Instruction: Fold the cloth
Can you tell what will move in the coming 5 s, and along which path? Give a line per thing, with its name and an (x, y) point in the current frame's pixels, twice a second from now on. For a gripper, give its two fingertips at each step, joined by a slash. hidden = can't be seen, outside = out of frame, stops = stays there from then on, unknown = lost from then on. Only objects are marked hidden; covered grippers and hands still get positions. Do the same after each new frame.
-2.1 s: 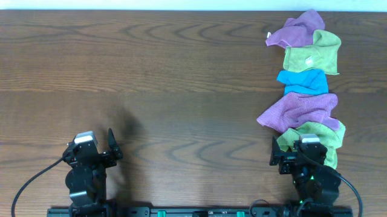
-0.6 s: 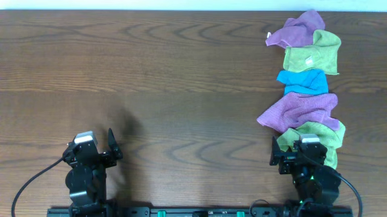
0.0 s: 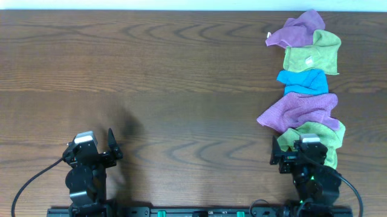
purple cloth with white tag: (298, 31) (298, 31) (298, 31) (298, 31) (281, 27) (245, 18) (189, 59) (149, 108) (149, 114) stops
robot's right gripper: (275, 136)/(307, 134) (297, 100)/(335, 102) (311, 26)/(345, 28) (273, 17)/(299, 15) (294, 27)/(294, 27) outside outside (223, 31)/(245, 17) (194, 90)/(201, 82) (195, 111)/(207, 102) (190, 101)/(203, 100)

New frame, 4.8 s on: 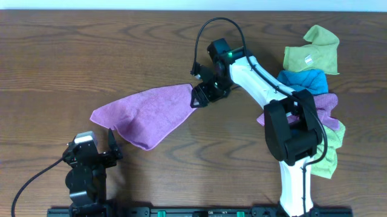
purple cloth with white tag: (149, 114) (149, 114) (149, 113) (190, 61) (226, 53) (217, 66) (213, 70) stops
robot's right gripper: (192, 106)/(204, 101) (188, 103)/(199, 103) (192, 100)/(192, 100) (235, 15)/(235, 15) (188, 23)/(196, 19) (193, 73)/(214, 58) (211, 88)/(232, 69) (221, 88)/(242, 68) (216, 105)/(229, 82) (217, 101)/(226, 83) (220, 82)/(220, 82)

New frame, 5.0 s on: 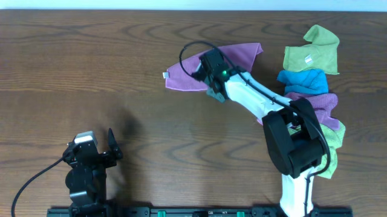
purple cloth with white tag: (214, 68) (147, 77) (164, 64) (185, 67) (161, 93) (161, 92) (160, 92) (168, 92) (216, 78) stops
robot's left gripper: (78, 138)/(109, 130) (78, 138)/(109, 130) (78, 138)/(109, 130) (78, 138)/(109, 130) (78, 138)/(109, 130) (78, 138)/(109, 130) (78, 138)/(109, 130) (78, 138)/(109, 130) (78, 138)/(109, 130) (78, 138)/(109, 130) (83, 127)/(115, 123)
robot's right gripper: (220, 82)/(220, 82) (139, 55)/(139, 55) (220, 36)/(220, 36) (170, 50)/(170, 50) (169, 80)/(181, 59) (184, 85)/(184, 85) (187, 91)/(187, 91) (188, 95)/(188, 95) (241, 77)/(241, 77) (228, 50)/(254, 40) (261, 30)/(290, 17)

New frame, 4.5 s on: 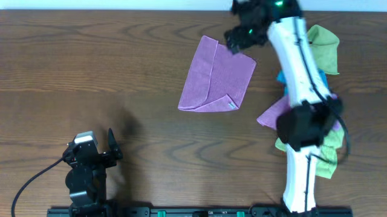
robot's left gripper: (78, 138)/(109, 130) (85, 126)/(116, 123) (83, 110)/(115, 109) (112, 46)/(137, 51) (186, 29)/(205, 48) (203, 48)/(220, 66) (205, 70)/(218, 85) (208, 78)/(215, 85) (207, 79)/(207, 80) (174, 61)/(179, 65) (153, 64)/(171, 73)
robot's right gripper: (229, 45)/(255, 34) (265, 30)/(294, 18) (266, 33)/(294, 22) (261, 34)/(289, 31) (276, 24)/(310, 21) (281, 24)/(316, 20) (288, 22)/(323, 17) (288, 21)/(323, 16) (288, 20)/(323, 15) (288, 19)/(323, 15) (289, 19)/(315, 15)

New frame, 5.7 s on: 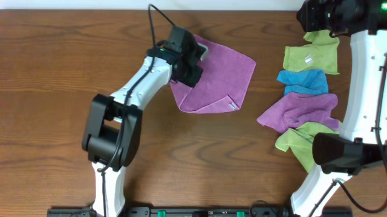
purple cloth with white tag: (211, 76) (211, 76) (211, 76) (210, 77) (206, 80) (203, 82) (200, 83) (199, 82) (199, 82) (199, 82) (204, 81)
robot's left gripper: (197, 78)/(197, 78) (188, 86)/(189, 87) (190, 83)/(190, 83) (190, 84)/(190, 84) (181, 94)/(181, 95) (175, 89)/(175, 89) (176, 88)/(176, 88) (172, 100)/(173, 100) (154, 107)/(154, 107) (173, 89)/(185, 97) (173, 93)/(180, 99)
robot's right gripper: (297, 15)/(307, 14) (265, 36)/(265, 36) (231, 60)/(231, 60) (229, 70)/(229, 70) (230, 71)/(230, 71) (231, 71)/(231, 71) (231, 74)/(231, 74) (231, 74)/(231, 74) (232, 74)/(232, 74) (232, 74)/(232, 74) (244, 73)/(244, 73)

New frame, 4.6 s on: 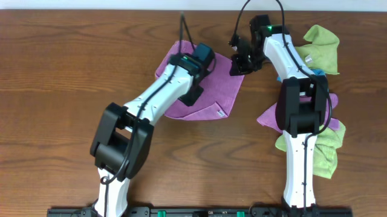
purple cloth with white tag: (199, 82) (206, 81) (211, 80) (211, 80) (211, 80) (207, 82) (207, 83) (208, 83) (208, 83) (203, 84) (192, 86)
robot's left gripper: (176, 91)/(186, 98) (176, 91)/(183, 98) (178, 94)/(185, 101) (176, 96)/(180, 100) (172, 100)/(172, 100) (157, 106)/(158, 106) (146, 107)/(152, 107) (174, 65)/(174, 65) (192, 57)/(193, 57) (190, 62)/(190, 62) (158, 69)/(158, 69)
robot's right gripper: (233, 74)/(233, 74) (245, 73)/(245, 73) (245, 73)/(245, 73) (245, 74)/(245, 74) (245, 74)/(245, 74) (245, 74)/(245, 74) (245, 74)/(245, 74) (243, 66)/(252, 66) (258, 45)/(258, 45) (260, 47)/(260, 47) (252, 54)/(252, 54)

